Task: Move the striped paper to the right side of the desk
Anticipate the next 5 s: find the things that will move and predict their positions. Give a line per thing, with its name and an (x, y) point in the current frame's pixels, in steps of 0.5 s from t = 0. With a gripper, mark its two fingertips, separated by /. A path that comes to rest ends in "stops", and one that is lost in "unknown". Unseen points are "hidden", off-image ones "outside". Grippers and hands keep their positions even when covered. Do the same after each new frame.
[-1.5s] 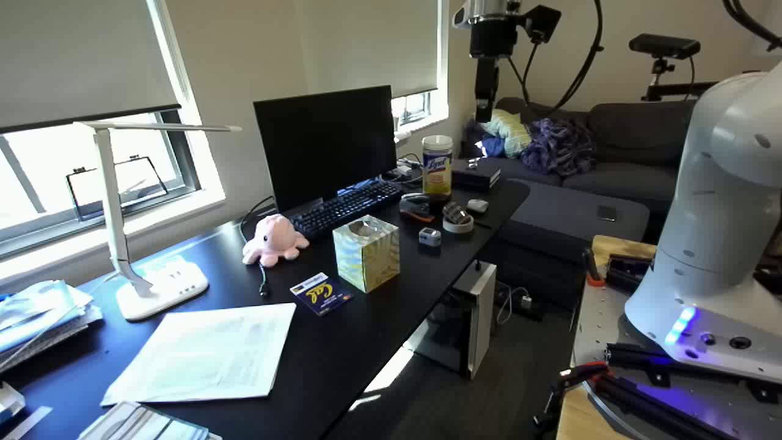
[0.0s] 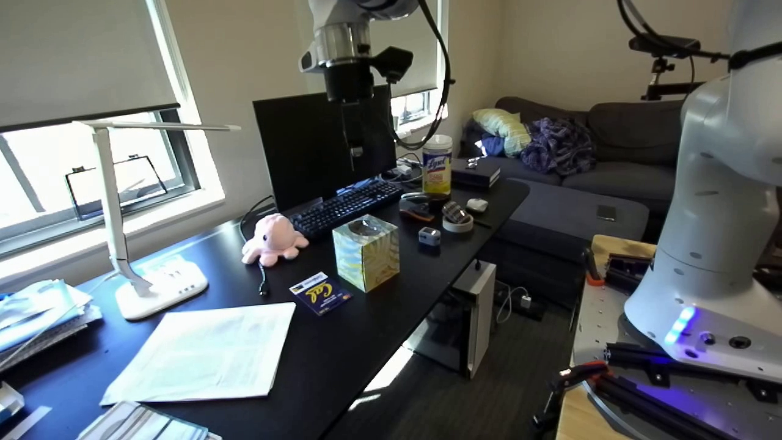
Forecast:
gripper: (362, 167)/(361, 172) (343, 191)/(342, 199) (264, 262)/(257, 285) (237, 277)/(228, 303) (234, 294)/(225, 321) (208, 343)/(195, 375) (183, 380)/(168, 411) (185, 405)/(169, 431) (188, 415)/(172, 439) (185, 425)/outside (182, 434)/outside

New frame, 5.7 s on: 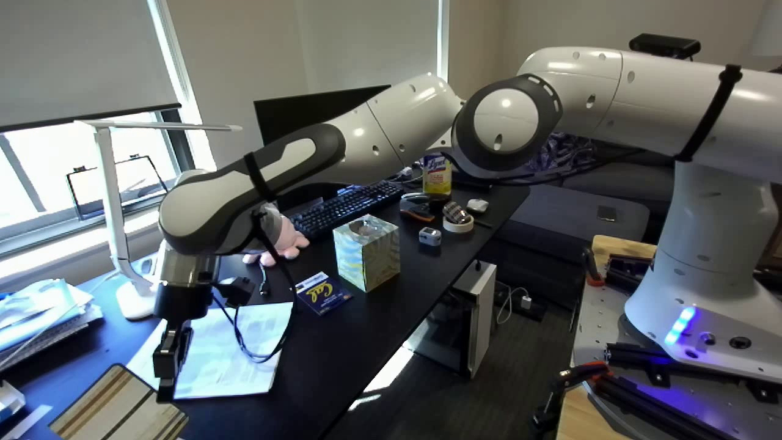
striped paper: (119, 414) (112, 364) (108, 312) (140, 290) (178, 273) (216, 255) (239, 233) (286, 183) (328, 196) (367, 224) (371, 227)
gripper: (168, 399)/(167, 399) (153, 346)/(153, 346) (152, 294)/(152, 295) (157, 291)/(157, 292) (189, 290)/(188, 290) (244, 255)/(244, 255) (272, 230)/(271, 230) (301, 186)/(300, 186) (369, 166)/(369, 166) (369, 167)/(369, 167) (372, 164)/(363, 170)

